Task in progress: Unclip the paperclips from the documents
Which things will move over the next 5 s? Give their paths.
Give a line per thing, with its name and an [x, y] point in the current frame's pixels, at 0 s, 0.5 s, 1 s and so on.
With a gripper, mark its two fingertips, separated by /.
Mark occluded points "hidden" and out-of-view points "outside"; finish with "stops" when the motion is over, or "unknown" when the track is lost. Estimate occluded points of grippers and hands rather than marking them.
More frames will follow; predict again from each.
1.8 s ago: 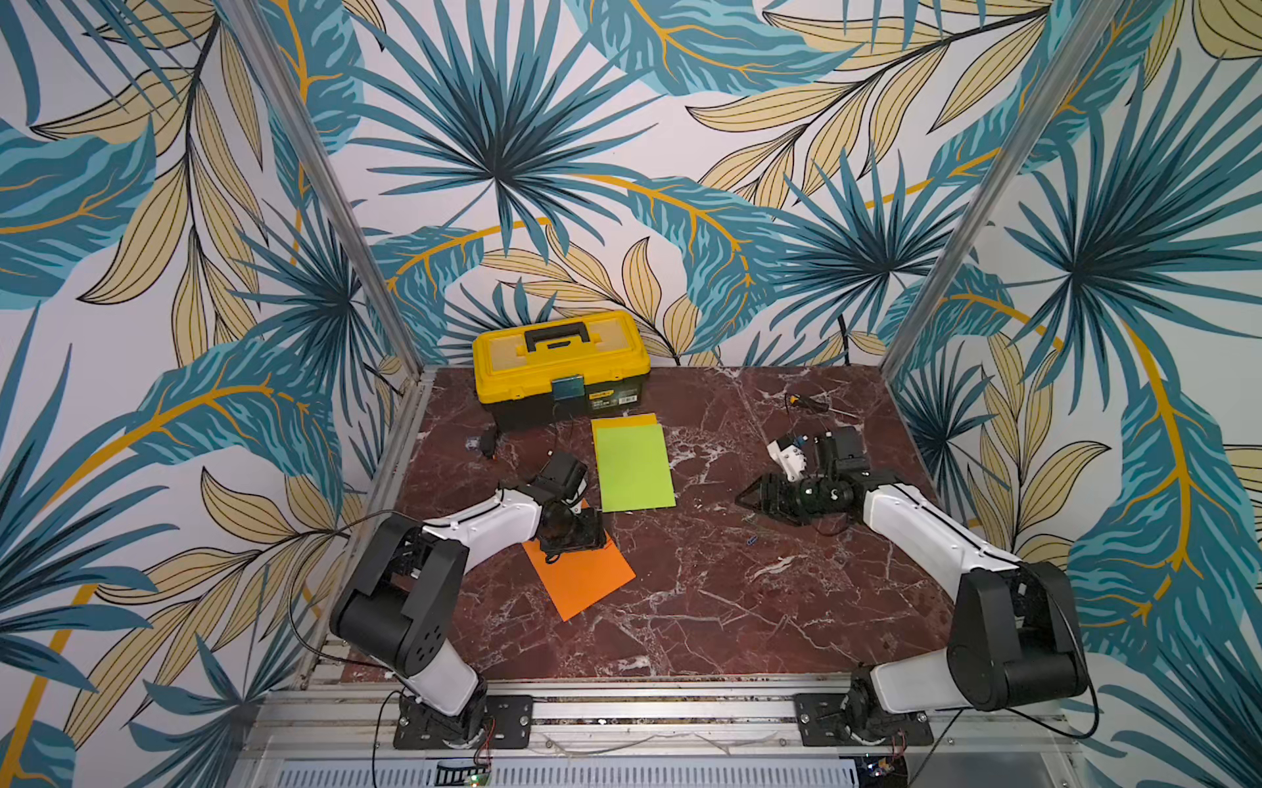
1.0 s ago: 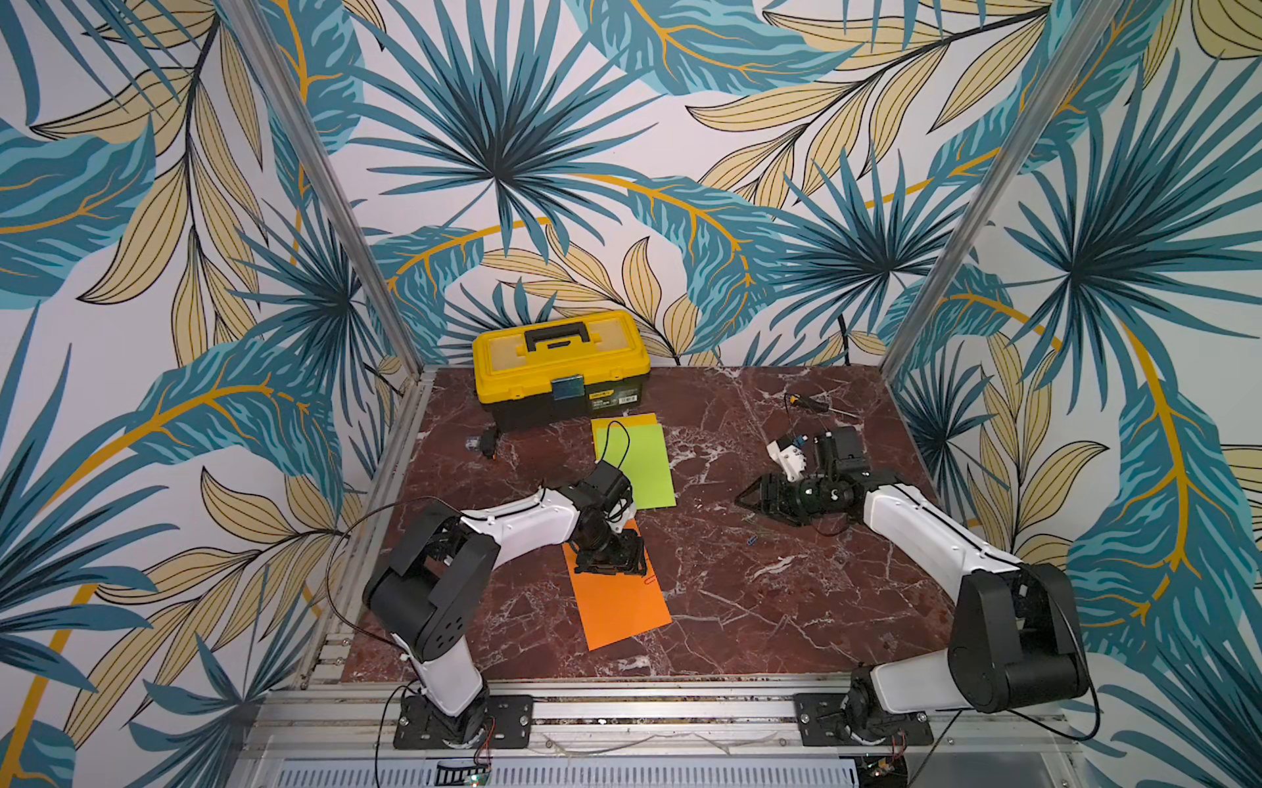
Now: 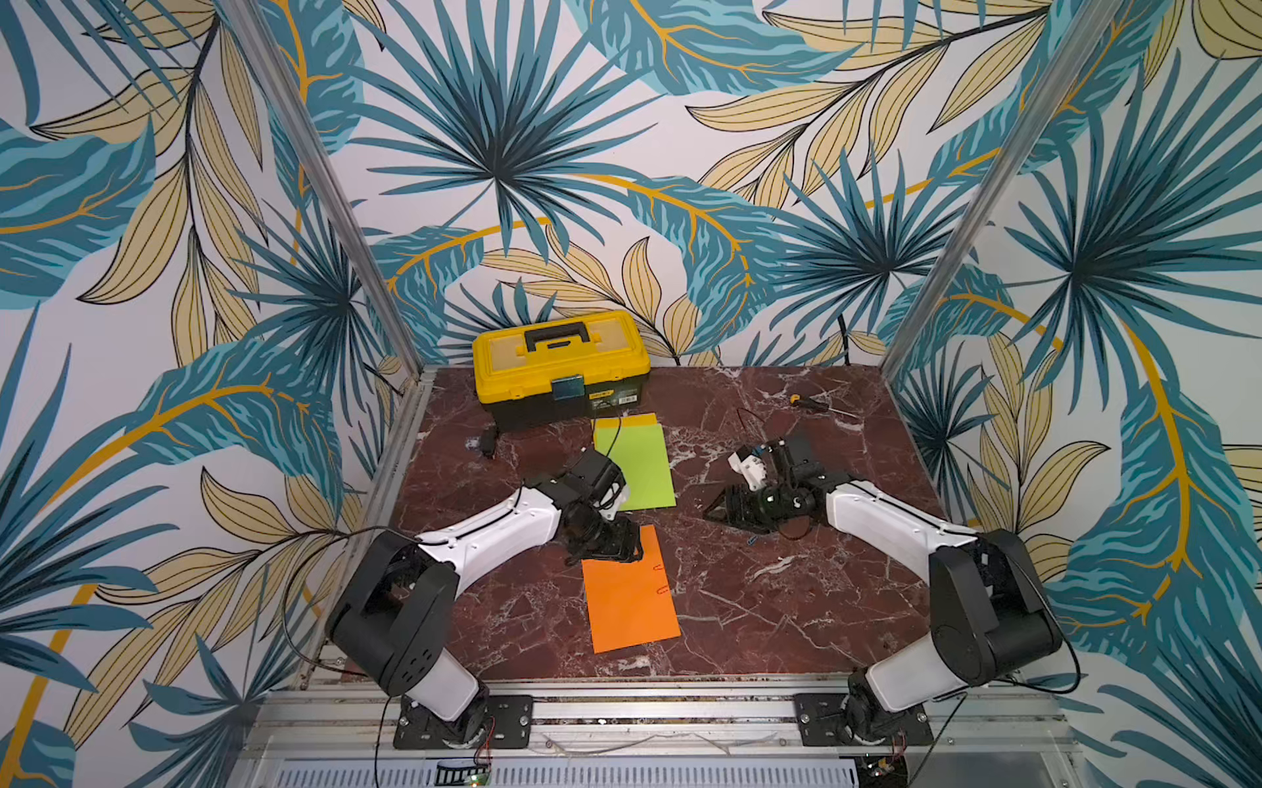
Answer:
robot's left gripper: [609, 555]/[641, 556] [575, 569]/[606, 560] [587, 557]/[615, 548] [590, 556]/[614, 548] [590, 557]/[612, 549] stops
robot's right gripper: [705, 515]/[723, 520] [668, 523]/[689, 526] [650, 531]/[672, 533] [648, 541]/[670, 543] [640, 549]/[662, 550] [632, 550]/[656, 550] [646, 553]/[674, 551] [643, 562]/[671, 563] [623, 551]/[649, 552] [622, 553]/[641, 553] [631, 555]/[638, 555]

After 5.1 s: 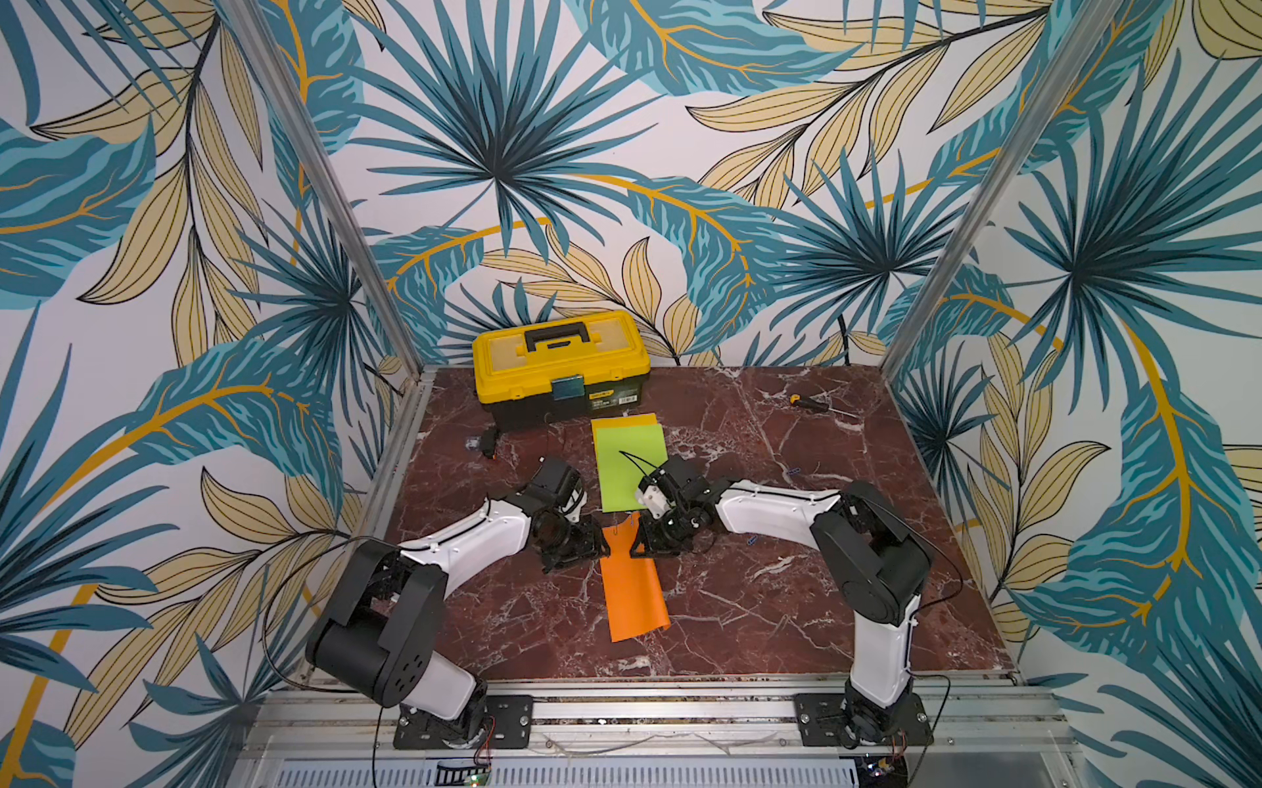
orange paper sheet: [631, 579] [640, 545] [639, 530] [633, 530] [632, 539] stops
blue paperclip: hidden [655, 475] [651, 470] [649, 472] [647, 481] [650, 487] [655, 491] [661, 497] [669, 504] [677, 508] [682, 512]
robot's left gripper: [587, 559]/[608, 552] [593, 533]/[614, 524] [608, 515]/[625, 506] [614, 510]/[626, 503] [615, 505]/[624, 499] [620, 504]/[621, 503] [620, 508]/[620, 508] [622, 515]/[622, 515] [625, 512]/[625, 512] stops
robot's right gripper: [632, 554]/[638, 554] [639, 518]/[644, 518] [637, 504]/[642, 505] [635, 506]/[639, 507] [635, 519]/[639, 520] [630, 518]/[634, 519] [633, 524]/[645, 524] [653, 518]/[672, 517] [672, 498]/[691, 490] [659, 478]/[668, 465] [647, 490]/[650, 479]

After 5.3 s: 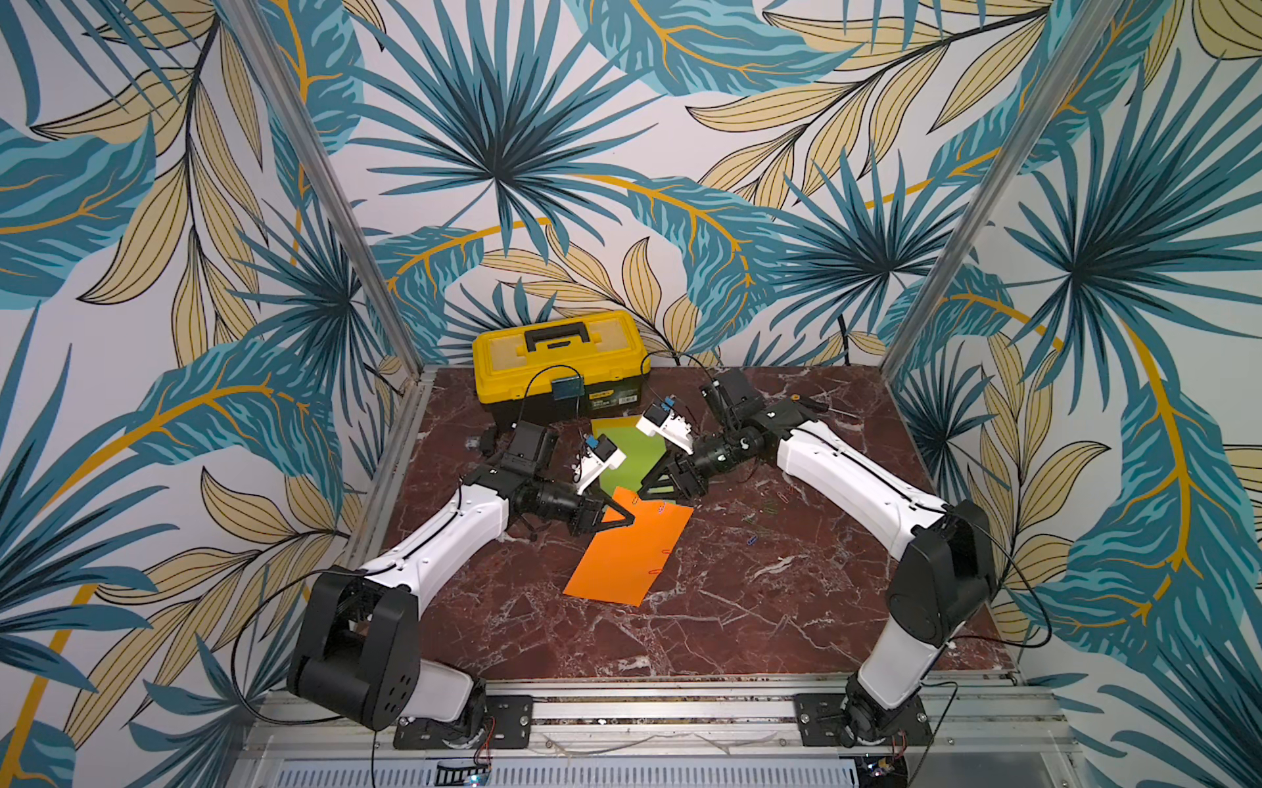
blue paperclip: [684, 514] [684, 514] [682, 512] [684, 516] [685, 518] [686, 518] [651, 500] [639, 494] [640, 491] [656, 483] [691, 486]
robot's right gripper: [641, 495]/[643, 485] [634, 497]/[636, 490] [634, 496]/[634, 494] [635, 497]/[635, 497] [636, 496]/[636, 496] [637, 495]/[637, 495] [639, 493]/[639, 493] [640, 493]/[640, 493] [641, 492]/[641, 492] [652, 480]/[652, 480] [692, 486]/[692, 486]

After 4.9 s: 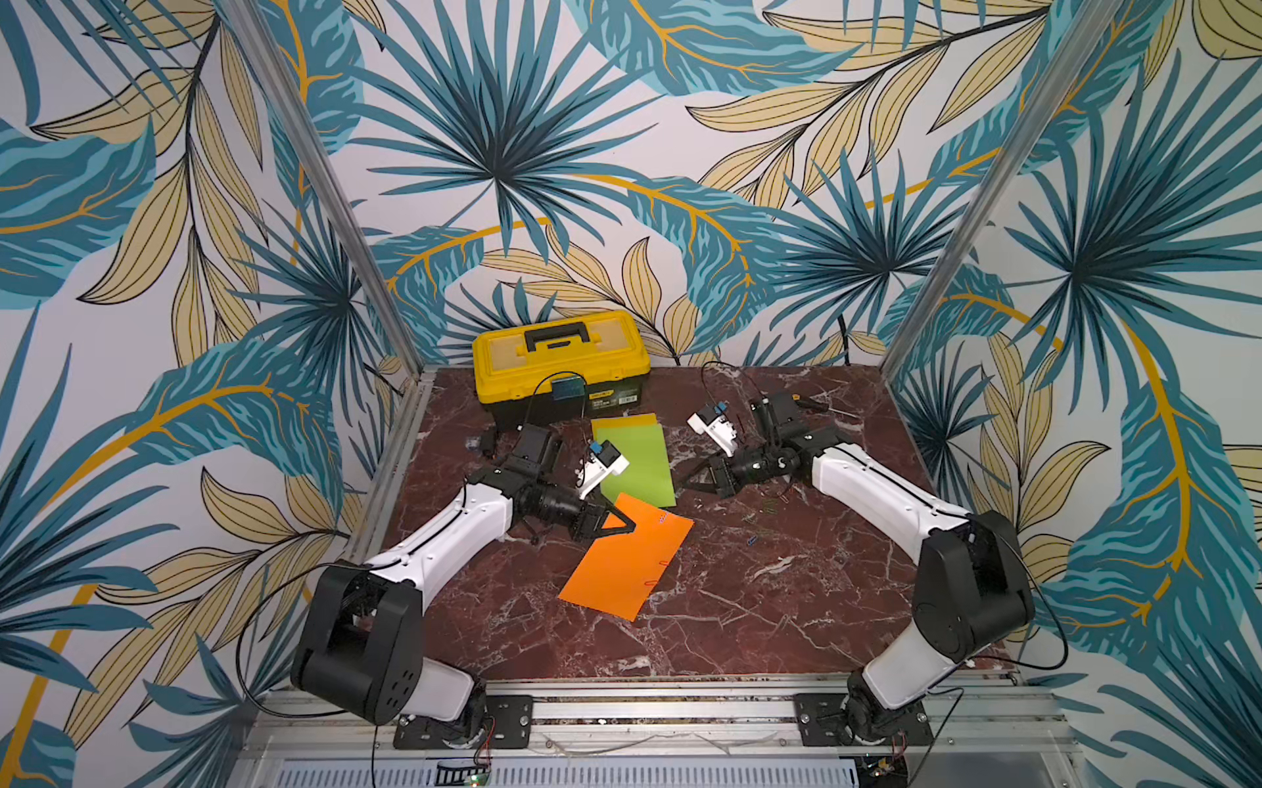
orange paper sheet: [627, 558] [627, 558] [626, 558] [625, 558] [625, 558] [628, 528] [632, 513] [633, 515] [632, 520] stops
blue paperclip: [684, 483] [720, 498] [735, 518] [751, 536] stops
robot's left gripper: [633, 527]/[633, 527] [633, 527]/[633, 527] [632, 526]/[632, 526] [632, 526]/[632, 526] [632, 525]/[632, 525] [628, 503]/[628, 503] [633, 485]/[633, 485] [632, 484]/[632, 484] [631, 484]/[633, 487] [639, 489]/[639, 489] [637, 497]/[637, 497]
robot's right gripper: [681, 483]/[681, 483] [722, 498]/[722, 498] [736, 518]/[736, 518] [740, 525]/[745, 526] [734, 513]/[745, 514] [707, 503]/[720, 498] [679, 501]/[686, 487] [673, 489]/[674, 486] [671, 490]/[671, 490] [667, 493]/[667, 493] [675, 493]/[680, 479]

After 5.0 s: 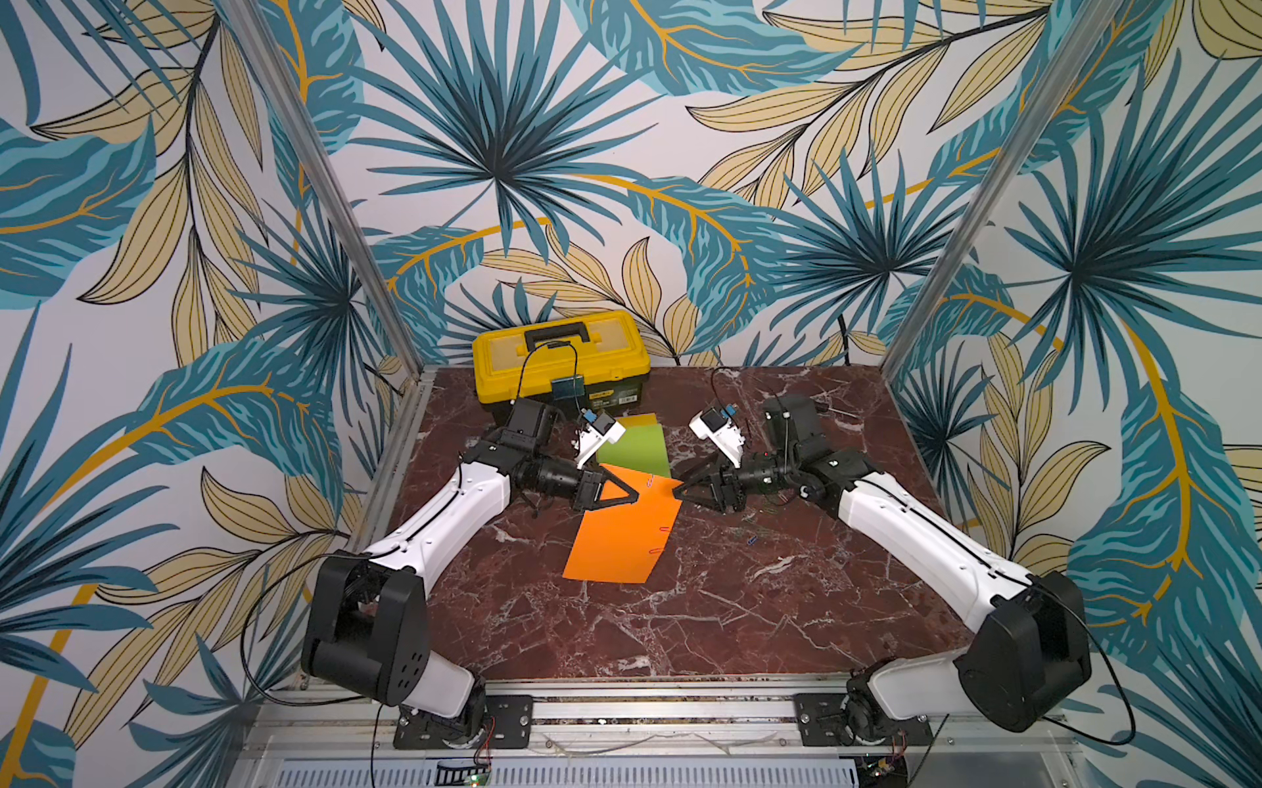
robot's right gripper: [675, 493]/[680, 479] [665, 496]/[669, 481] [657, 498]/[658, 486] stops

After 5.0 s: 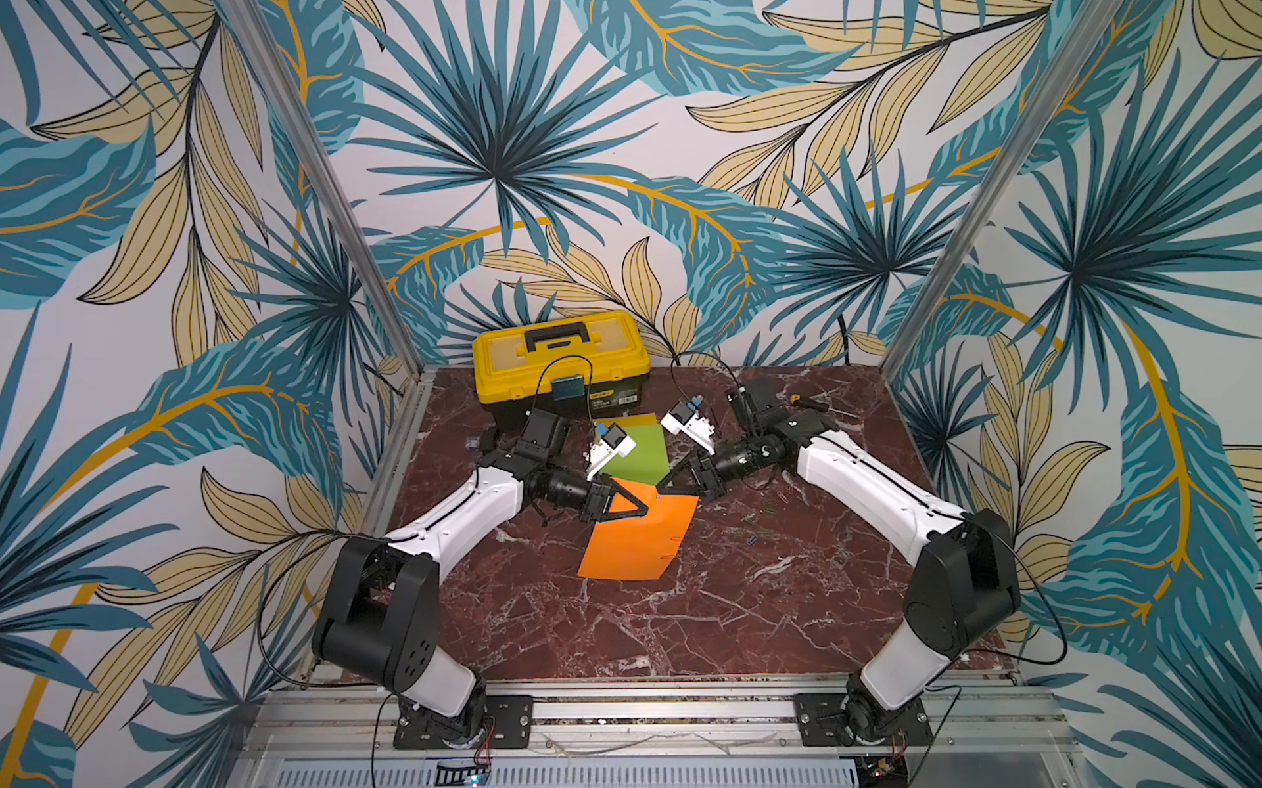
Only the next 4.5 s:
orange paper sheet: [639, 530] [634, 544] [633, 549] [628, 539] [625, 538] [626, 538] [629, 535] [636, 507] [642, 493] [645, 484]
robot's left gripper: [646, 512]/[646, 512] [645, 524]/[645, 524] [644, 523]/[644, 523] [640, 518]/[640, 518] [637, 515]/[637, 515] [637, 515]/[637, 515] [637, 513]/[637, 513] [640, 482]/[640, 482] [645, 464]/[645, 464] [648, 457]/[648, 457]
robot's right gripper: [660, 488]/[660, 487] [664, 472]/[664, 472] [707, 478]/[707, 478] [743, 491]/[744, 491] [750, 493]/[752, 494] [748, 500]/[758, 504] [716, 495]/[730, 496] [706, 495]/[716, 480] [681, 476]/[685, 459] [670, 466]/[670, 461]

